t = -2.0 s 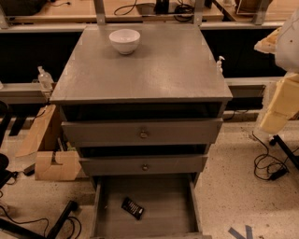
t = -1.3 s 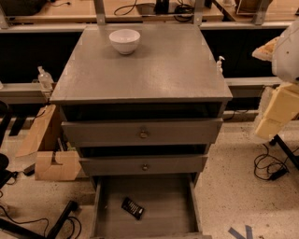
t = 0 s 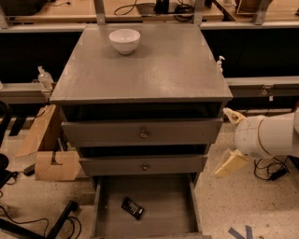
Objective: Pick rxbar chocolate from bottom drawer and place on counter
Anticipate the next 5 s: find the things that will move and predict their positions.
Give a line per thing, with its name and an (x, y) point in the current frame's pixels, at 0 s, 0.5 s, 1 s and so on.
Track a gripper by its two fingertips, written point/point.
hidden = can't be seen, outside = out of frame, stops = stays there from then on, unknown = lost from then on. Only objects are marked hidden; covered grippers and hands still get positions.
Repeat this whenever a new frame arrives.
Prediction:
white robot gripper with yellow fingers: (224, 110)/(214, 175) (221, 118)/(207, 178) (214, 128)/(200, 187) (203, 148)/(186, 202) (192, 168)/(173, 217) (188, 173)/(168, 219) (184, 179)/(164, 222) (172, 181)/(153, 219) (167, 181)/(148, 215) (163, 181)/(145, 214) (156, 184)/(138, 217)

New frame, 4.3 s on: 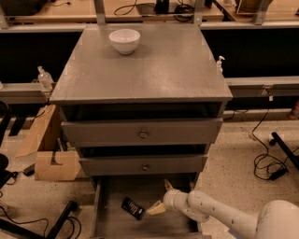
white robot gripper with yellow fingers: (165, 180)/(147, 212) (158, 183)/(140, 216) (151, 186)/(134, 220) (144, 190)/(128, 224) (140, 193)/(125, 225) (139, 194)/(125, 221) (133, 199)/(128, 211) stops

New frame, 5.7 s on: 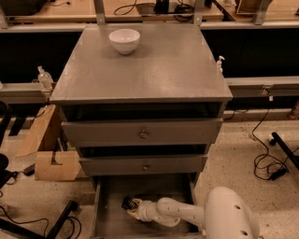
black rxbar chocolate bar: (133, 208) (133, 208) (133, 208) (133, 208) (133, 208) (136, 207) (139, 206) (145, 203) (151, 200) (157, 198) (158, 185)
white robot gripper with yellow fingers: (132, 200)/(127, 211) (132, 200)/(127, 211) (132, 200)/(127, 211) (132, 200)/(127, 211) (133, 200)/(128, 211) (135, 199)/(131, 211) (138, 198)/(135, 211) (144, 195)/(141, 208) (149, 192)/(146, 205) (155, 189)/(151, 203) (156, 177)/(152, 191)

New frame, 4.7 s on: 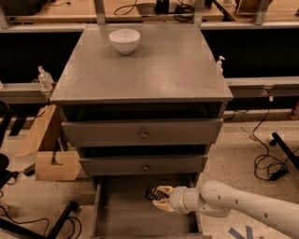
black rxbar chocolate bar: (158, 197) (158, 180) (157, 163) (155, 145) (153, 122) (153, 115) (153, 96) (156, 65) (161, 52) (164, 47) (161, 52)
white robot gripper with yellow fingers: (157, 188)/(153, 202) (155, 171)/(151, 186) (154, 154)/(150, 170) (152, 135)/(148, 151) (151, 112)/(146, 128) (151, 103)/(146, 119) (149, 84)/(146, 99) (152, 53)/(149, 67) (158, 40)/(154, 54) (161, 36)/(157, 50) (157, 41)/(153, 56)

